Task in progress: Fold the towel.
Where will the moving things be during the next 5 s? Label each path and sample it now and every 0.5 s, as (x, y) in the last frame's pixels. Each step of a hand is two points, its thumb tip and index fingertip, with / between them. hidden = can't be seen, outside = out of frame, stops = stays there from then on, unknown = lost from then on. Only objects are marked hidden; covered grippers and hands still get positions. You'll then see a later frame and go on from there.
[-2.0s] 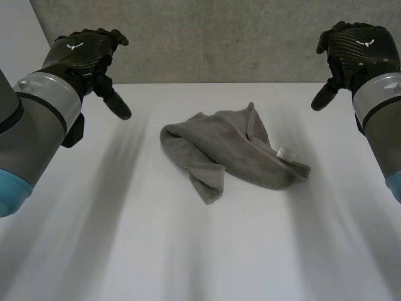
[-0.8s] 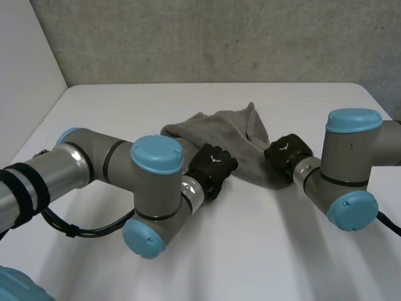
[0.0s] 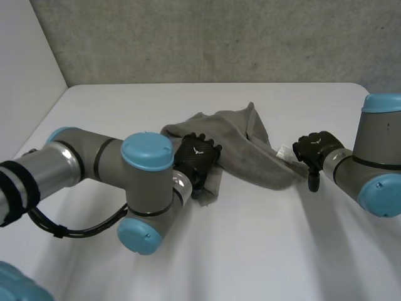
grey towel: (231, 148) (230, 147) (226, 120) (215, 152) (195, 128) (199, 154) (207, 169) (210, 150) (213, 135) (215, 149) (217, 163)
left robot hand: (196, 195)/(219, 149) (202, 189)/(221, 160) (142, 88)/(156, 61) (109, 90)/(117, 62) (90, 105)/(96, 79) (91, 146)/(97, 123) (90, 167)/(98, 142) (56, 113)/(73, 71) (95, 66)/(103, 41) (102, 109)/(111, 85) (109, 151)/(119, 129)
right robot hand: (313, 189)/(298, 157) (303, 177)/(289, 161) (359, 69)/(350, 56) (333, 76)/(321, 67) (308, 108)/(294, 96) (303, 169)/(286, 152) (322, 192)/(301, 172) (378, 105)/(358, 84) (322, 53)/(310, 35) (327, 116)/(308, 94) (331, 179)/(306, 154)

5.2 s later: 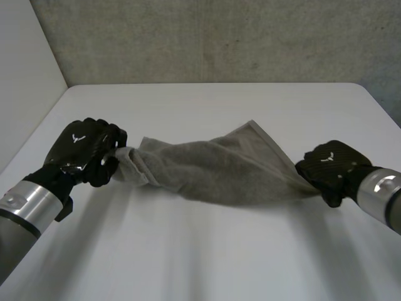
grey towel: (217, 169) (231, 185) (231, 185) (225, 188) (220, 191) (216, 193) stops
left robot hand: (112, 168)/(122, 147) (107, 170)/(117, 150) (108, 171)/(117, 150) (107, 157)/(116, 118) (105, 144)/(115, 86) (109, 136)/(120, 68) (131, 150)/(144, 109) (144, 164)/(157, 136) (144, 168)/(155, 148) (146, 167)/(154, 154) (145, 165)/(158, 140)
right robot hand: (333, 204)/(305, 177) (341, 182)/(308, 138) (272, 150)/(253, 118) (276, 170)/(256, 135) (280, 189)/(259, 152) (286, 208)/(264, 168) (301, 222)/(277, 180) (308, 229)/(284, 186) (309, 230)/(286, 187) stops

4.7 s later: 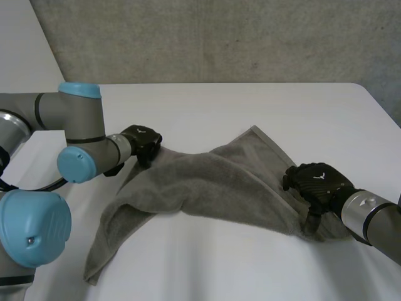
grey towel: (216, 193) (216, 193) (216, 193) (210, 186) (204, 182) (201, 180) (196, 161) (193, 164) (185, 157) (194, 101) (203, 73)
left robot hand: (147, 166)/(154, 156) (144, 164)/(162, 130) (145, 164)/(156, 150) (132, 143)/(143, 129) (120, 131)/(130, 116) (108, 134)/(119, 113) (89, 88)/(98, 65) (88, 98)/(96, 76) (85, 102)/(92, 80) outside outside
right robot hand: (310, 232)/(286, 189) (311, 233)/(285, 190) (311, 234)/(285, 191) (322, 226)/(296, 182) (330, 223)/(305, 184) (334, 230)/(310, 203) (333, 168)/(320, 139) (316, 219)/(301, 192) (316, 216)/(299, 192) outside outside

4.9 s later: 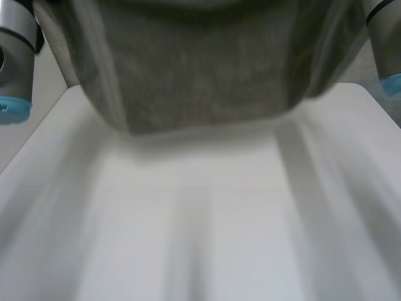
grey towel: (202, 56) (208, 139) (202, 162) (203, 168) (204, 172) (204, 171) (204, 167) (205, 165) (207, 166) (207, 166) (215, 165)
left robot hand: outside (110, 142)/(100, 120) (102, 179)/(113, 123) (99, 212)/(117, 160) (99, 234)/(118, 183) (102, 228)/(115, 177) (99, 206)/(111, 171) (96, 203)/(109, 175) (102, 213)/(117, 182) (103, 218)/(121, 185) (91, 201)/(108, 171)
right robot hand: outside (301, 162)/(281, 144) (296, 204)/(270, 176) (293, 211)/(268, 184) (292, 216)/(267, 188) (293, 217)/(266, 190) (293, 220)/(266, 192) (297, 216)/(273, 188) (297, 218)/(273, 190) (297, 219)/(273, 191) (319, 197)/(292, 169)

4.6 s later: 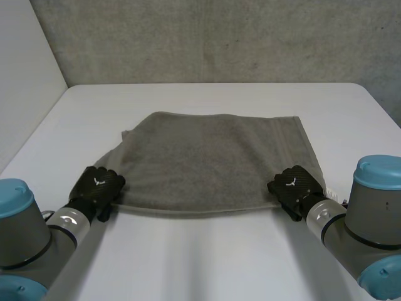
grey towel: (207, 166) (217, 165) (227, 163) (240, 175) (245, 177) (246, 174) (247, 175) (247, 175) (273, 177) (261, 176) (246, 179)
left robot hand: (103, 219)/(122, 186) (87, 196)/(105, 167) (72, 173)/(89, 149) (91, 164)/(104, 145) (117, 154)/(126, 136) (129, 145)/(140, 115) (126, 153)/(140, 106) (116, 178)/(129, 122) (116, 189)/(128, 131) (115, 190)/(126, 132) (125, 177)/(137, 118)
right robot hand: (297, 219)/(273, 191) (325, 191)/(297, 164) (352, 163)/(322, 136) (351, 165)/(323, 143) (334, 162)/(310, 144) (325, 153)/(300, 129) (336, 166)/(311, 130) (360, 195)/(340, 164) outside (229, 152)/(207, 127) (240, 151)/(215, 109)

